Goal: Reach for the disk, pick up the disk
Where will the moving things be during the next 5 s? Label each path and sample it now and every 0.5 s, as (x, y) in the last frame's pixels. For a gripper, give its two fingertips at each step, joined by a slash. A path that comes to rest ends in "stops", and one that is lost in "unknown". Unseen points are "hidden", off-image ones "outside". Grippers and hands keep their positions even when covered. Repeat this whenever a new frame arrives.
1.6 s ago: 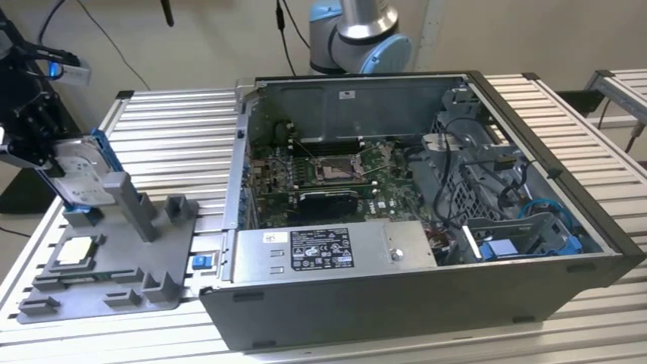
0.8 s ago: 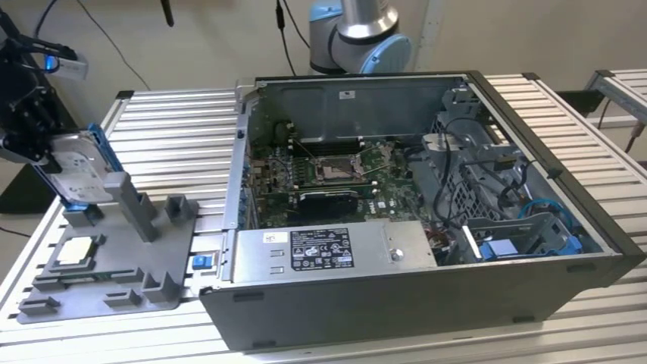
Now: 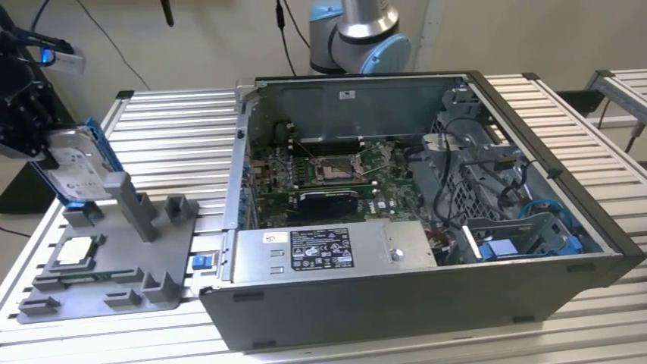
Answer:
hard disk in blue caddy: (79, 164) (78, 162) (76, 160) (75, 158) (73, 155) (71, 153) (69, 151) (68, 148) (67, 146) (63, 141) (60, 136)
gripper: (54, 167)/(54, 167) (52, 165)/(52, 165) (50, 163)/(50, 163) (48, 160)/(48, 160) (46, 158)/(46, 158) (44, 155)/(44, 155) (42, 152)/(42, 152) (40, 150)/(40, 150) (38, 148)/(38, 148) (35, 144)/(35, 144) (32, 139)/(32, 139)

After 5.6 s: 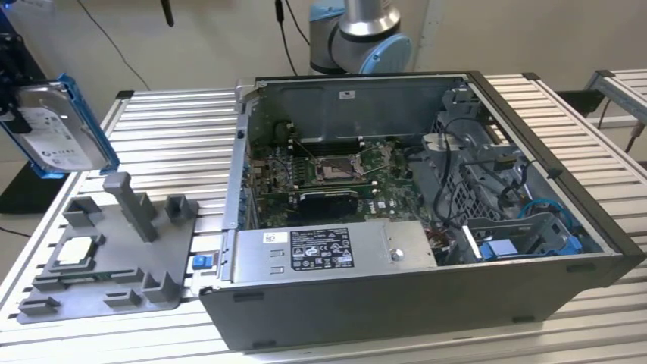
hard disk in blue caddy: (55, 128) (48, 119) (42, 109) (36, 100) (30, 90) (25, 80) (19, 70) (13, 61) (8, 52) (4, 43) (1, 36)
gripper: (26, 131)/(26, 131) (18, 121)/(18, 121) (10, 110)/(10, 110) (2, 101)/(2, 101) outside outside outside outside outside outside outside

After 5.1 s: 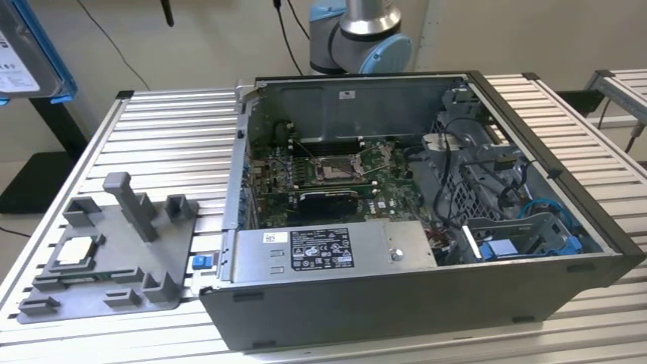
hard disk in blue caddy: (0, 34) (0, 26) (0, 21) (0, 17) (0, 17) (0, 17) (0, 17) (2, 17) (6, 18) (12, 18) (19, 18)

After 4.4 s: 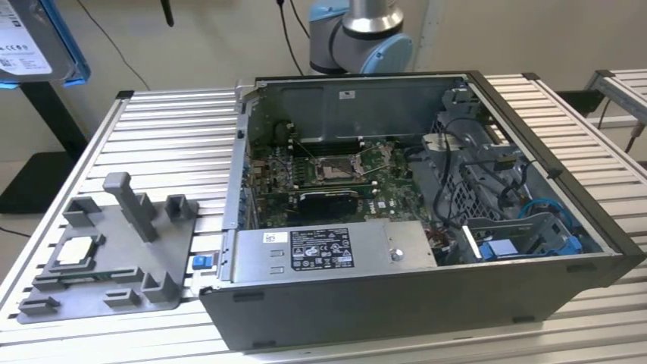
hard disk in blue caddy: (11, 18) (18, 18) (25, 18) (32, 18) (40, 18) (46, 18) (53, 18) (61, 18) (75, 18) (85, 18) (93, 17)
gripper: outside outside outside outside outside (1, 11)/(1, 11) (8, 11)/(8, 11) (21, 10)/(21, 10) (35, 10)/(35, 10) (46, 10)/(46, 10) (54, 9)/(54, 9)

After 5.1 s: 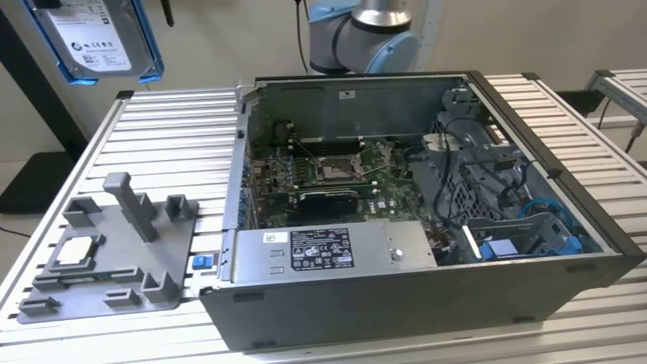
hard disk in blue caddy: (94, 17) (103, 17) (113, 17) (122, 16) (132, 16) (143, 16) (154, 16) (166, 15) (178, 15) (190, 15) (203, 15)
gripper: (55, 9)/(55, 9) (64, 9)/(64, 9) (74, 9)/(74, 9) (84, 8)/(84, 8) (94, 8)/(94, 8) (105, 8)/(105, 8) (118, 7)/(118, 7) (130, 7)/(130, 7) (144, 6)/(144, 6) (158, 6)/(158, 6) (172, 5)/(172, 5)

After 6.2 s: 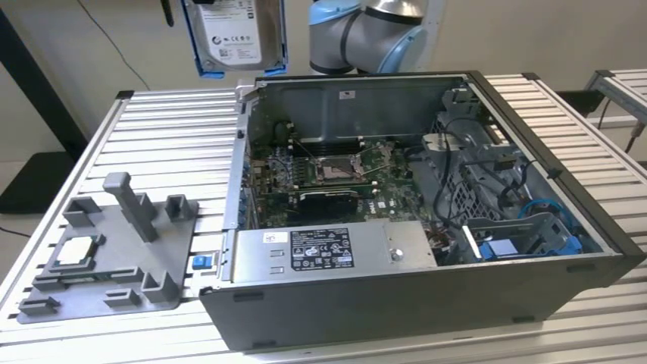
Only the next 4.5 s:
hard disk in blue caddy: (234, 14) (245, 14) (257, 13) (269, 13) (283, 13) (295, 12) (306, 12) (316, 12) (327, 12) (338, 11)
gripper: (204, 5)/(204, 5) (216, 4)/(216, 4) (227, 4)/(227, 4) (241, 3)/(241, 3) (255, 3)/(255, 3) (269, 3)/(269, 3) (280, 2)/(280, 2) (290, 2)/(290, 2) (300, 2)/(300, 2) (311, 1)/(311, 1)

